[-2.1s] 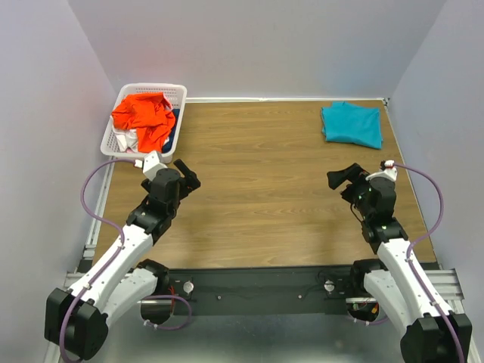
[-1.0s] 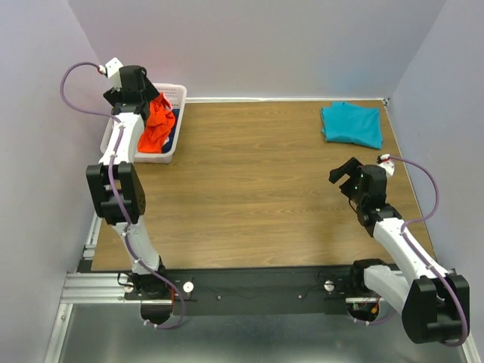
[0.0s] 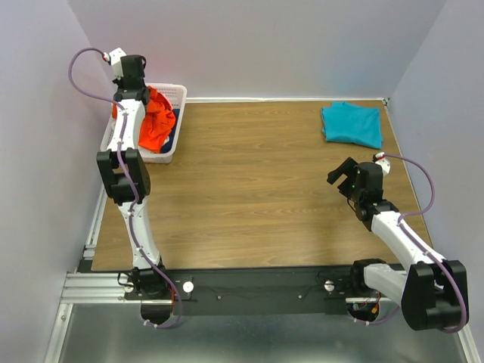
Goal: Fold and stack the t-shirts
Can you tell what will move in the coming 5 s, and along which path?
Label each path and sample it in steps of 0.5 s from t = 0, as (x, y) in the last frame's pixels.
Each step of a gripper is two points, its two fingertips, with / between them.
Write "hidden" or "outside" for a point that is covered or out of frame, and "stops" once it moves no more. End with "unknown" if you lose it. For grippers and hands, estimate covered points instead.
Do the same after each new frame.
orange t-shirt: (146, 117) (146, 94) (182, 85) (272, 128) (275, 161) (250, 172) (250, 172) (250, 173) (249, 174) (248, 175) (246, 177)
robot's left gripper: (132, 92)/(132, 92) (109, 42)/(109, 42) (171, 23)/(171, 23) (262, 45)/(262, 45) (198, 124)/(219, 116) (197, 162)/(220, 153) (243, 198)/(265, 200) (252, 206)/(268, 208) (258, 203)/(258, 203) (225, 206)/(225, 206) (208, 207)/(208, 207)
robot's right gripper: (331, 173)/(350, 187) (332, 171)/(350, 184) (337, 163)/(355, 176) (345, 162)/(363, 175) (340, 169)/(359, 183) (326, 176)/(345, 188) (321, 179)/(339, 191) (321, 180)/(339, 192) (321, 180)/(338, 193) (296, 190)/(317, 196) (304, 210)/(326, 215)

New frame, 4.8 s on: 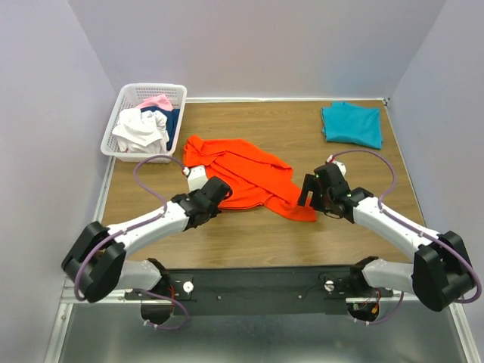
orange t-shirt: (247, 176) (244, 177) (245, 169) (249, 148) (245, 110) (230, 125) (266, 135) (244, 42) (252, 139) (256, 163) (260, 176)
robot's left gripper: (210, 209)/(210, 209) (208, 207)/(208, 207) (206, 206)/(206, 206) (194, 146)/(194, 146) (161, 74)/(161, 74) (106, 32)/(106, 32) (173, 4)/(173, 4) (156, 4)/(156, 4) (231, 183)/(231, 183) (260, 235)/(260, 235) (265, 254)/(265, 254)
robot's right gripper: (300, 200)/(323, 206) (301, 216)/(318, 220) (308, 219)/(308, 219) (308, 152)/(308, 152) (337, 66)/(337, 66) (392, 33)/(392, 33) (345, 24)/(345, 24) (360, 12)/(360, 12) (331, 146)/(331, 146) (344, 190)/(344, 190) (353, 187)/(353, 187)

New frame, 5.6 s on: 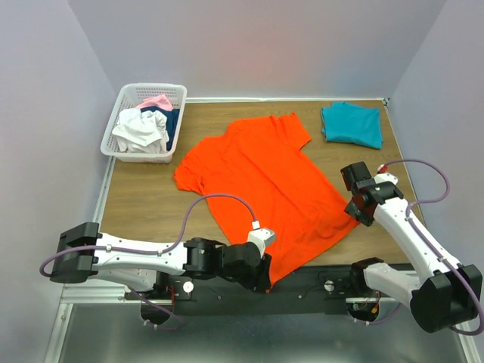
orange t-shirt: (266, 192) (266, 192) (266, 192) (265, 194) (264, 197) (263, 199) (261, 201) (258, 202) (258, 199) (258, 193) (259, 190)
robot's left gripper: (261, 280)/(271, 288) (250, 234)/(274, 240) (215, 156)/(238, 150) (209, 172)/(230, 167) (207, 191)/(228, 185) (219, 225)/(241, 220) (213, 190)/(237, 183) (219, 147)/(242, 144) (206, 156)/(227, 153) (196, 160)/(217, 156) (190, 161)/(211, 156)
robot's right gripper: (355, 214)/(366, 221) (335, 186)/(358, 201) (283, 140)/(303, 147) (273, 134)/(293, 138) (269, 127)/(288, 130) (236, 130)/(254, 128) (234, 132)/(255, 127) (295, 172)/(318, 176) (308, 175)/(330, 182) (304, 154)/(326, 159) (308, 148)/(330, 151)

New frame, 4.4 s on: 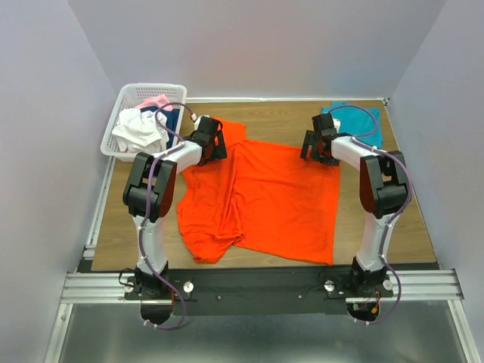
folded teal t-shirt: (352, 125) (352, 125) (352, 125) (352, 125) (352, 125) (352, 125) (352, 125) (352, 125) (356, 124) (368, 122) (371, 121)
robot's left gripper: (198, 160)/(219, 156) (192, 161)/(213, 156) (193, 149)/(215, 146) (210, 121)/(231, 118) (218, 127)/(238, 125) (220, 124)/(239, 121) (214, 116)/(233, 113) (211, 141)/(230, 138) (209, 156)/(228, 152) (206, 156)/(226, 152) (202, 148)/(223, 144)
robot's right gripper: (306, 159)/(327, 164) (308, 149)/(329, 152) (307, 146)/(329, 148) (303, 145)/(325, 148) (301, 149)/(321, 152) (301, 146)/(321, 149) (306, 139)/(327, 142) (318, 129)/(340, 130) (327, 132)/(348, 129) (346, 130)/(368, 126) (335, 111)/(357, 109)

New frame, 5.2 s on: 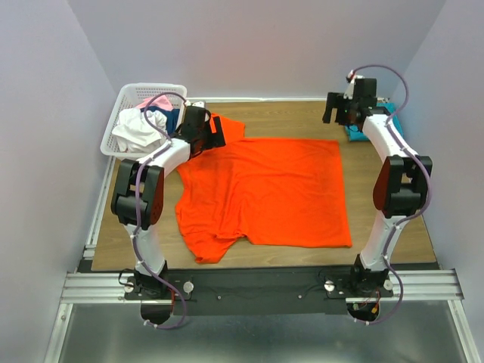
orange t-shirt: (259, 190) (259, 190) (265, 184) (267, 178) (267, 178) (267, 179) (267, 180) (267, 180) (267, 184) (266, 187) (266, 189)
robot's left gripper: (202, 145)/(223, 141) (206, 144)/(226, 140) (206, 137)/(226, 134) (206, 128)/(226, 124) (198, 147)/(221, 142) (198, 211)/(219, 206) (196, 211)/(217, 204) (196, 210)/(217, 203) (196, 210)/(217, 203) (194, 203)/(216, 195) (205, 159)/(227, 153)
robot's right gripper: (324, 119)/(346, 121) (311, 142)/(331, 147) (309, 129)/(329, 133) (308, 124)/(328, 126) (247, 167)/(265, 154) (224, 240)/(234, 224) (231, 233)/(231, 233) (242, 245)/(242, 245) (255, 264)/(257, 260) (251, 236)/(271, 224) (290, 145)/(312, 152)

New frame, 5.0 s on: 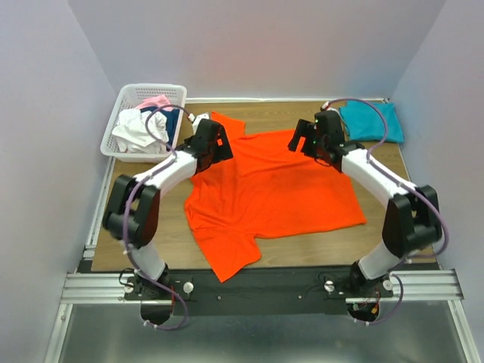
orange t-shirt: (266, 189) (266, 188) (263, 181) (261, 174) stops
robot's left gripper: (205, 159)/(227, 153) (208, 150)/(229, 145) (208, 136)/(228, 132) (213, 128)/(233, 125) (210, 124)/(230, 120) (217, 161)/(241, 158) (213, 245)/(237, 241) (212, 255)/(232, 247) (218, 246)/(219, 246) (219, 238)/(219, 238) (221, 227)/(221, 227)
robot's right gripper: (290, 145)/(312, 152) (306, 146)/(326, 154) (308, 143)/(327, 151) (311, 144)/(330, 153) (313, 142)/(332, 151) (326, 156)/(345, 170) (329, 168)/(346, 183) (329, 169)/(347, 184) (329, 170)/(347, 185) (333, 187)/(350, 203) (331, 210)/(344, 229)

